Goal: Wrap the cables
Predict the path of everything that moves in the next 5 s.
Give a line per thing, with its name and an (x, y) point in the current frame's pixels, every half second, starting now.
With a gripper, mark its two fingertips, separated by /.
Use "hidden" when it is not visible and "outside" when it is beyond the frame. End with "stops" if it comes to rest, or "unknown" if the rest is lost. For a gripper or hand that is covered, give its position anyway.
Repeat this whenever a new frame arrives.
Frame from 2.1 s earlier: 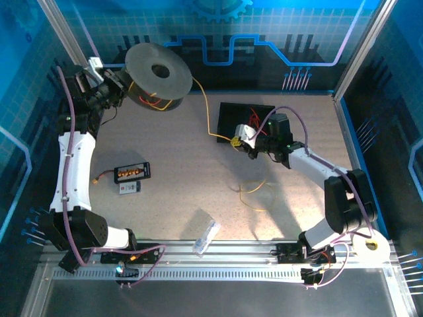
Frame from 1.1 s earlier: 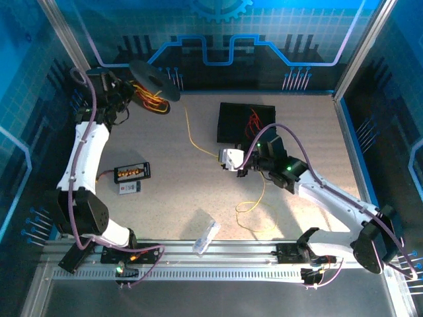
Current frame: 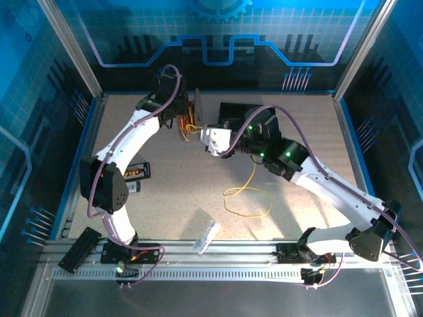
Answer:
grey cable spool: (189, 116) (193, 124) (192, 120) (191, 116) (191, 111) (191, 103) (189, 102) (185, 103) (182, 104) stops
yellow cable: (221, 164) (221, 147) (224, 141) (226, 135) (226, 133) (216, 142) (212, 138) (209, 132) stops
robot's left gripper: (178, 102)/(179, 102) (184, 114)/(185, 114) (192, 122)/(193, 122) (186, 114)/(187, 115) (168, 98)/(168, 97) (167, 96)/(167, 96) (179, 100)/(180, 100) (171, 98)/(172, 97) (162, 95)/(163, 94) stops
robot's right gripper: (203, 132)/(203, 131) (217, 98)/(217, 97) (242, 83)/(243, 82) (252, 98)/(253, 97) (239, 114)/(239, 113) (215, 131)/(215, 130) (205, 139)/(205, 139) (200, 150)/(207, 137) (220, 136)/(235, 125) (248, 135)/(258, 135) (240, 144)/(247, 146)

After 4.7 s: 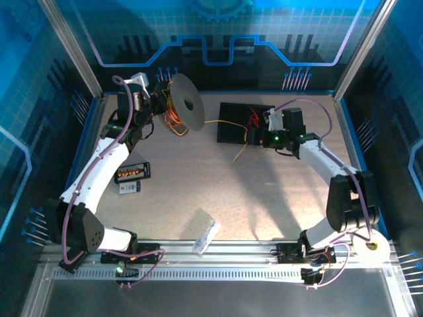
grey cable spool: (181, 105) (178, 104) (179, 104) (190, 112) (197, 121) (198, 128) (200, 134) (200, 133) (200, 130) (201, 132) (207, 145)
yellow cable: (210, 129) (206, 130) (203, 128) (203, 122) (204, 120) (206, 123) (207, 126) (207, 127) (204, 122) (198, 111) (204, 122)
robot's left gripper: (161, 95)/(161, 94) (160, 94)/(161, 94) (156, 89)/(157, 88) (181, 97)/(182, 97) (193, 109)/(194, 109) (203, 120)/(204, 120) (196, 119)/(197, 119) (182, 114)/(183, 114) (182, 113)/(183, 114) (181, 114)/(182, 114) (194, 125)/(195, 125)
robot's right gripper: (245, 137)/(255, 138) (239, 146)/(240, 146) (213, 163)/(214, 163) (205, 139)/(206, 139) (210, 102)/(211, 101) (221, 79)/(221, 79) (236, 101)/(237, 101) (232, 113)/(233, 113) (236, 106)/(240, 107) (246, 111)/(252, 112) (250, 114)/(258, 112)

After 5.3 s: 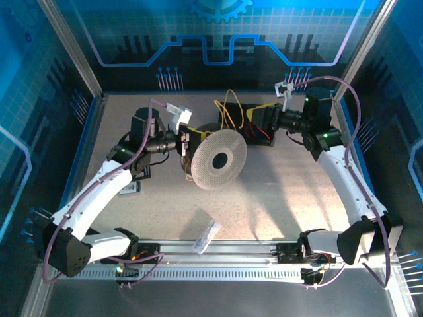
grey cable spool: (215, 157) (216, 159) (215, 157) (203, 137) (178, 104) (156, 86) (167, 95) (178, 104) (189, 114) (203, 131) (210, 146)
yellow cable: (214, 135) (216, 138) (216, 138) (213, 128) (201, 114) (185, 107) (189, 113) (192, 119) (199, 124) (216, 123) (228, 128)
robot's left gripper: (204, 134)/(205, 135) (209, 139)/(209, 139) (207, 139)/(207, 139) (183, 121)/(183, 121) (153, 92)/(153, 92) (125, 86)/(125, 85) (121, 89)/(121, 88) (146, 88)/(147, 88) (173, 98)/(174, 98) (189, 110)/(191, 110) (208, 131)/(209, 131)
robot's right gripper: (248, 112)/(256, 110) (245, 116)/(251, 114) (243, 117)/(243, 117) (282, 132)/(282, 132) (280, 147)/(281, 147) (262, 161)/(263, 161) (240, 183)/(241, 183) (225, 180)/(225, 179) (225, 140)/(225, 139) (255, 77)/(256, 77) (287, 57)/(288, 57)

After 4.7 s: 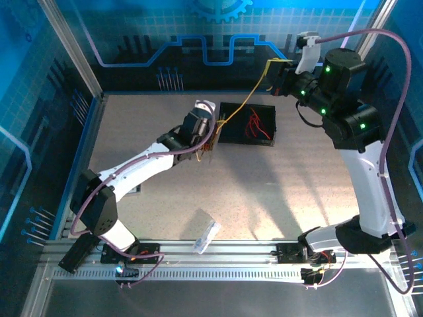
grey cable spool: (208, 137) (211, 152) (211, 164) (213, 170) (215, 162) (203, 136) (192, 117) (185, 112) (182, 115) (189, 124) (200, 135)
yellow cable: (223, 123) (231, 131) (235, 141) (234, 147) (231, 144) (218, 132) (208, 124) (197, 131) (190, 132) (195, 135) (203, 140)
robot's left gripper: (202, 120)/(203, 120) (210, 137)/(211, 138) (210, 148)/(211, 148) (210, 152)/(210, 152) (203, 141)/(203, 141) (183, 121)/(183, 120) (172, 110)/(172, 109) (162, 109)/(162, 108) (160, 112)/(160, 111) (162, 117)/(163, 116) (188, 119)/(189, 119)
robot's right gripper: (269, 63)/(270, 63) (293, 59)/(294, 60) (298, 74)/(298, 74) (301, 95)/(301, 95) (302, 106)/(303, 106) (294, 119)/(294, 119) (279, 136)/(280, 136) (242, 169)/(243, 169) (218, 179)/(219, 178) (211, 177)/(212, 177) (202, 163)/(203, 162)

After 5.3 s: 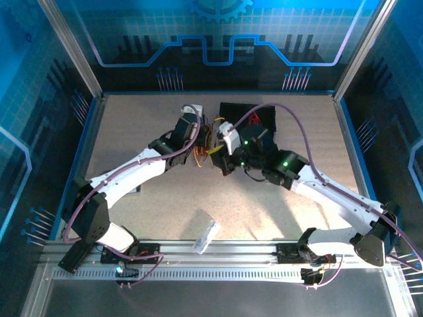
grey cable spool: (206, 142) (217, 149) (220, 152) (219, 158) (214, 161) (207, 152) (203, 149) (203, 149) (199, 146) (197, 144) (210, 152)
yellow cable: (208, 142) (218, 144) (221, 146) (218, 159) (212, 170) (205, 164) (201, 162) (200, 162) (198, 157) (198, 149) (210, 150)
robot's left gripper: (197, 126)/(198, 126) (211, 132)/(212, 132) (216, 137)/(217, 137) (215, 144)/(216, 145) (212, 145)/(213, 145) (197, 131)/(198, 131) (192, 129)/(193, 130) (191, 129)/(192, 129) (189, 127)/(190, 127) (191, 126)/(192, 126) (208, 133)/(209, 133)
robot's right gripper: (210, 154)/(211, 154) (225, 134)/(226, 134) (236, 130)/(237, 130) (239, 130)/(242, 128) (235, 149)/(243, 142) (227, 196)/(232, 182) (222, 205)/(225, 188) (219, 206)/(219, 199) (216, 206)/(216, 205) (205, 176)/(205, 176) (232, 141)/(232, 141)

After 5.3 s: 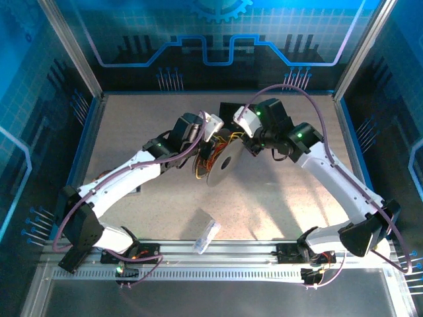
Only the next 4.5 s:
grey cable spool: (217, 157) (220, 160) (220, 155) (219, 156) (219, 153) (219, 145) (217, 142) (214, 141) (211, 141) (210, 141)
yellow cable: (218, 150) (221, 152) (219, 148) (219, 149) (217, 147) (217, 142) (215, 140) (212, 139) (210, 140) (208, 140)
robot's left gripper: (215, 139)/(216, 140) (216, 139)/(216, 140) (211, 133)/(211, 133) (207, 132)/(208, 132) (207, 130)/(207, 130) (204, 123)/(204, 123) (203, 123)/(203, 122) (199, 124)/(200, 124) (197, 125)/(198, 125) (195, 127)/(195, 126)
robot's right gripper: (245, 136)/(245, 135) (251, 141)/(251, 141) (249, 137)/(249, 137) (245, 138)/(245, 138) (244, 140)/(244, 140) (239, 139)/(239, 138) (236, 137)/(236, 136) (232, 135)/(232, 135) (229, 134)/(229, 134) (225, 140)/(230, 133)

